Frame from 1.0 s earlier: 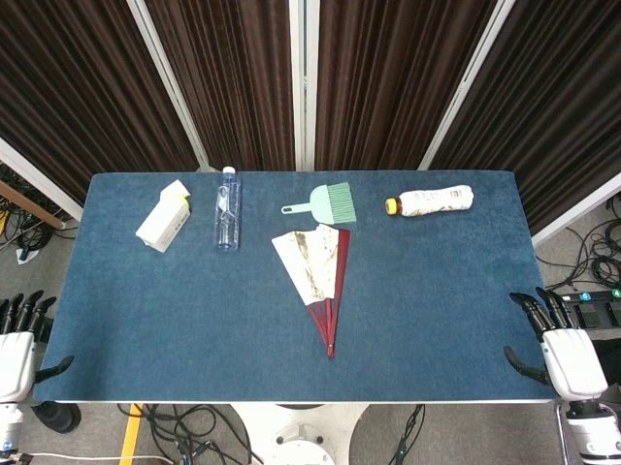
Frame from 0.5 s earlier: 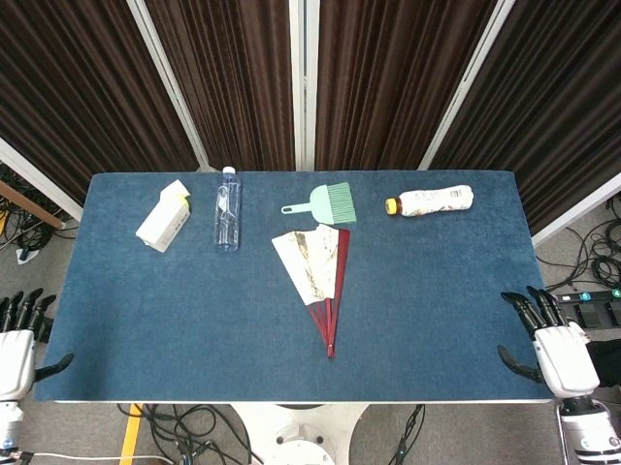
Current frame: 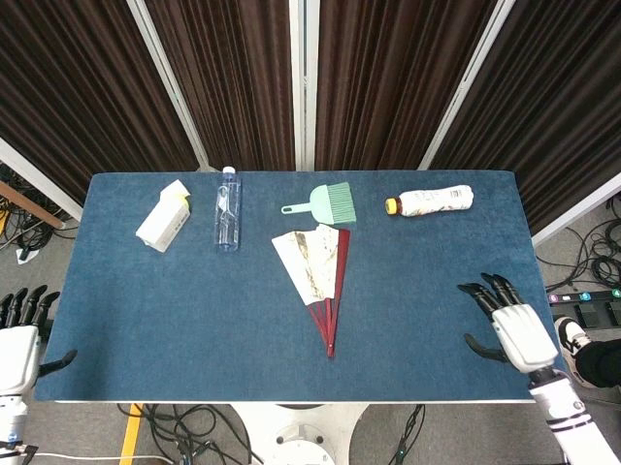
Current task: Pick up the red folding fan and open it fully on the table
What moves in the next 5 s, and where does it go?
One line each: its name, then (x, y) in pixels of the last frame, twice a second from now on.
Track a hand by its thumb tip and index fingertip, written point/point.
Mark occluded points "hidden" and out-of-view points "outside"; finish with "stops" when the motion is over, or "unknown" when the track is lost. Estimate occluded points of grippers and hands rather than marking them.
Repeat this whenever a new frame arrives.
red folding fan: (316, 274) (316, 274) (315, 274) (309, 275) (300, 280) (299, 291) (284, 271) (264, 257) (254, 250) (268, 250) (294, 254)
left robot hand: (77, 351)/(58, 293) (73, 352)/(55, 295) (71, 352)/(51, 294) (71, 350)/(51, 293) (82, 337)/(62, 278) (137, 308)/(120, 246) (212, 293)/(208, 238) (238, 278)/(233, 240) (247, 264)/(240, 241) (231, 265)/(226, 249) (212, 276)/(209, 262)
right robot hand: (465, 335)/(458, 286) (374, 311)/(358, 276) (342, 300)/(327, 270) (330, 296)/(317, 275) (312, 293)/(301, 280) (305, 284)/(295, 274) (293, 265)/(282, 254) (273, 253)/(263, 240) (263, 247)/(254, 233) (283, 252)/(274, 238) (326, 267)/(313, 253)

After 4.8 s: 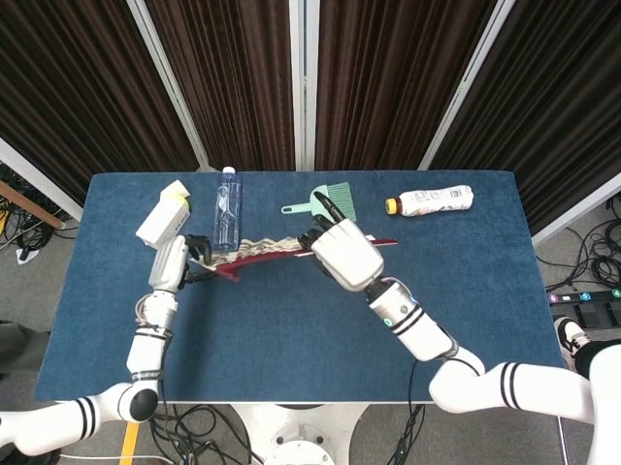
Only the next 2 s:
red folding fan: (289, 252) (301, 257) (313, 265) (328, 283) (323, 291)
clear plastic bottle: (228, 210) (222, 203) (216, 198) stops
left robot hand: (215, 274)/(210, 262) (208, 279)/(209, 263) (205, 288)/(213, 265) (222, 308)/(241, 263) (227, 325)/(245, 268)
right robot hand: (314, 259)/(302, 245) (343, 279)/(331, 266) (370, 298)/(357, 284) (387, 316)/(360, 276) (410, 331)/(382, 275)

